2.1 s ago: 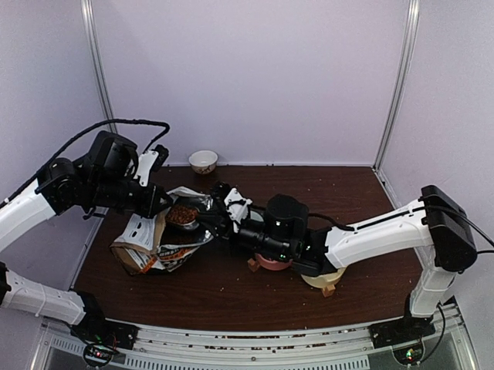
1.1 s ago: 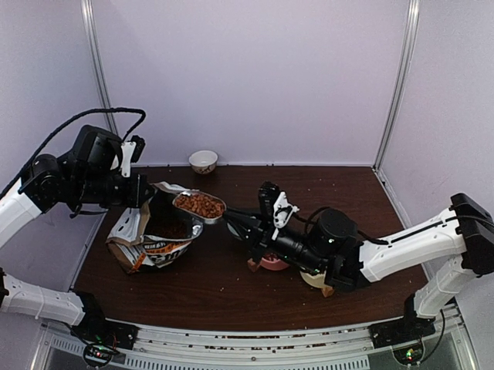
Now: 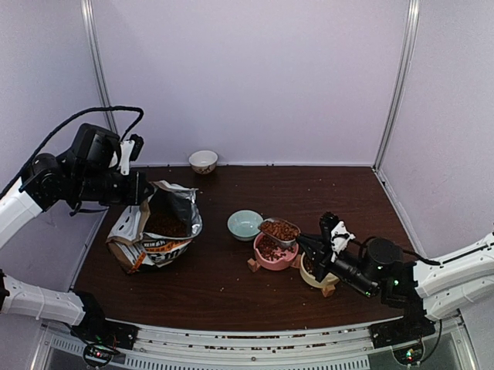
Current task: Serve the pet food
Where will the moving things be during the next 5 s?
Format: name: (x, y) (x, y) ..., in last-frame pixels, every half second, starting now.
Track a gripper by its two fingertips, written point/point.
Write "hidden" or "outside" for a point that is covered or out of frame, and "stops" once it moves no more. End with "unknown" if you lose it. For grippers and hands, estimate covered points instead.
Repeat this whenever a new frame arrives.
pet food bag: (154, 228) (155, 228) (155, 228) (155, 229) (157, 230) (160, 233) (162, 235) (163, 234) (162, 234) (160, 234) (172, 247)
metal scoop: (286, 233) (296, 242) (304, 248) (310, 248) (306, 252) (281, 293) (280, 302) (286, 301) (286, 301) (284, 306) (286, 301)
robot's left gripper: (151, 190)/(152, 190) (153, 191)/(154, 191) (154, 191)/(155, 191) (155, 192)/(156, 192) (158, 194)/(159, 194) (161, 199)/(161, 199) (163, 200)/(164, 201) (165, 199)/(165, 199) (163, 198)/(164, 198) (161, 199)/(161, 199) (161, 202)/(161, 202)
robot's right gripper: (298, 237)/(299, 236) (306, 247)/(307, 246) (309, 245)/(310, 244) (310, 242)/(311, 242) (311, 238)/(312, 237) (291, 288)/(291, 287) (285, 299)/(296, 286) (277, 247)/(295, 241) (206, 238)/(216, 238) (199, 229)/(205, 229) (178, 200)/(178, 200)

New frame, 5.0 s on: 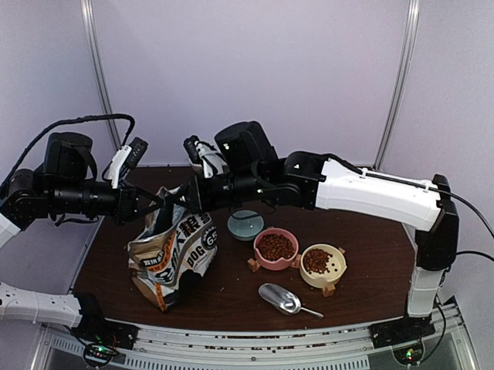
pet food bag: (173, 248) (206, 265) (207, 261) (207, 260) (206, 262) (206, 266) (208, 271) (210, 276) stops
robot's left gripper: (163, 203)/(163, 203) (202, 212)/(204, 213) (174, 178)/(192, 188) (155, 170)/(173, 176) (175, 176)/(187, 189) (176, 166)/(180, 193) (227, 208)/(229, 228) (226, 204)/(228, 225) (242, 221)/(243, 243) (248, 243)/(248, 244) (245, 240)/(245, 244)
robot's right gripper: (177, 197)/(177, 197) (180, 201)/(180, 201) (204, 188)/(219, 183) (244, 239)/(259, 218) (227, 239)/(228, 237) (236, 253)/(236, 253) (261, 256)/(260, 236) (260, 250)/(260, 244) (260, 243)/(260, 243) (258, 243)/(260, 236) (253, 237)/(253, 237)

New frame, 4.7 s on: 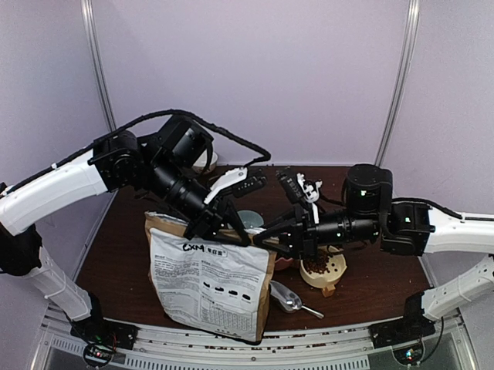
pet food bag: (210, 277) (209, 277) (208, 276) (209, 276) (211, 276) (215, 275) (219, 270) (224, 266) stops
robot's left gripper: (248, 243)/(248, 244) (238, 240)/(238, 241) (235, 240)/(235, 241) (223, 236)/(223, 237) (212, 231)/(213, 234) (191, 219)/(191, 222) (184, 212)/(184, 213) (171, 199)/(172, 201) (137, 178)/(146, 191) (138, 146)/(164, 160) (100, 202)/(126, 195)
robot's right gripper: (254, 241)/(255, 235) (255, 236)/(255, 236) (242, 244)/(245, 236) (242, 237)/(242, 237) (242, 236)/(242, 236) (244, 234)/(244, 234) (250, 231)/(250, 231) (254, 229)/(254, 229) (258, 237)/(261, 229) (272, 183)/(289, 171) (345, 192)/(368, 197)

